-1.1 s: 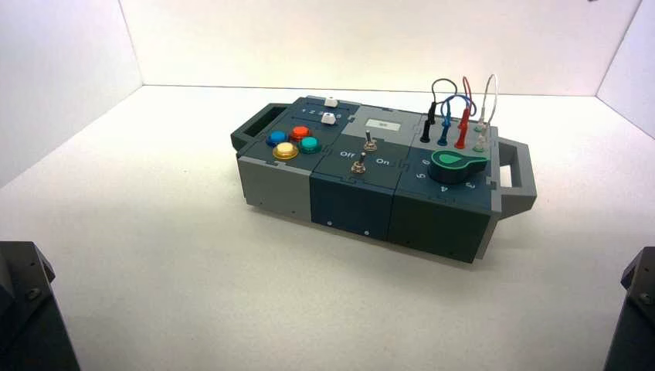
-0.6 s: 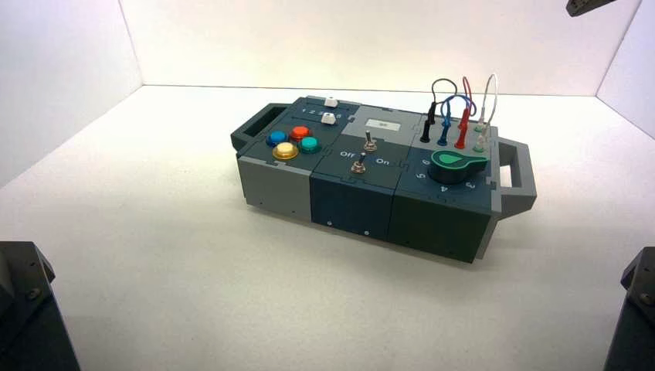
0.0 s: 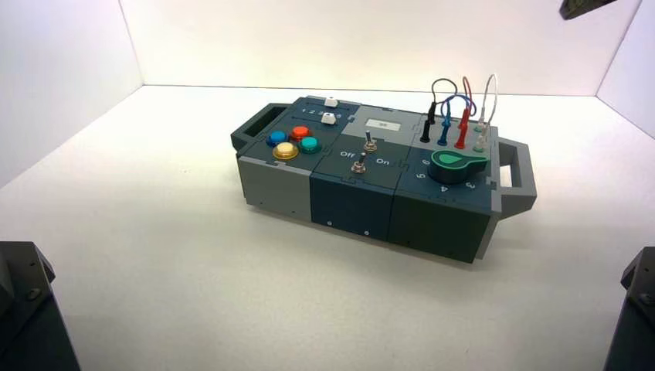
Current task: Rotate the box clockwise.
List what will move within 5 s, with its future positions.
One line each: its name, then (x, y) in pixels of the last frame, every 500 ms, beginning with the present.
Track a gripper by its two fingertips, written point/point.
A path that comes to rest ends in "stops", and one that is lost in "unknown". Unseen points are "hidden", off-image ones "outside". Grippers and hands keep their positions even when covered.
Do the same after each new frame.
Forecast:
robot's left gripper: outside (177, 14)/(177, 14) (226, 87)/(226, 87) (220, 123)/(220, 123) (219, 168)/(219, 168) (224, 194)/(224, 194) (241, 200)/(241, 200) (251, 205)/(251, 205) (256, 197)/(257, 197) (253, 196)/(253, 196) (249, 184)/(249, 184)
robot's right gripper: (591, 0)/(591, 0) (563, 11)/(563, 11) (546, 8)/(546, 8) (521, 47)/(521, 47) (500, 65)/(500, 65) (488, 92)/(488, 92) (479, 109)/(480, 109) (479, 123)/(479, 123) (480, 130)/(480, 130) (479, 135)/(480, 135) (484, 141)/(484, 141)

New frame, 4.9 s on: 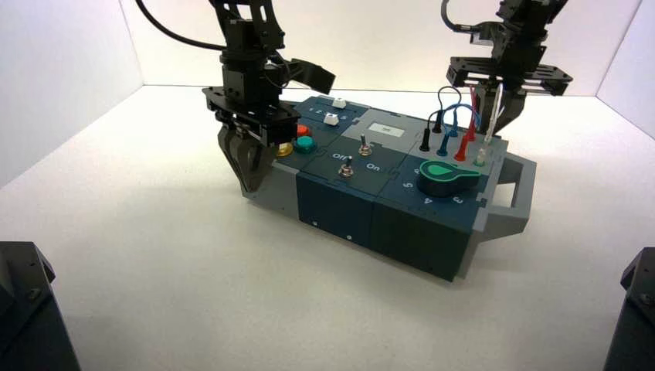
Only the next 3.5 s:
robot's left gripper: (250, 189)/(250, 189) (253, 171)/(253, 171) (262, 161)/(262, 161) (268, 147)/(268, 147) (271, 124)/(271, 124) (256, 61)/(256, 61) (277, 38)/(277, 38) (235, 47)/(235, 48)
robot's right gripper: (482, 140)/(483, 140) (479, 149)/(479, 149) (479, 158)/(479, 158) (482, 161)/(482, 161) (484, 145)/(484, 145) (495, 81)/(495, 81) (490, 72)/(491, 72) (530, 69)/(530, 69)

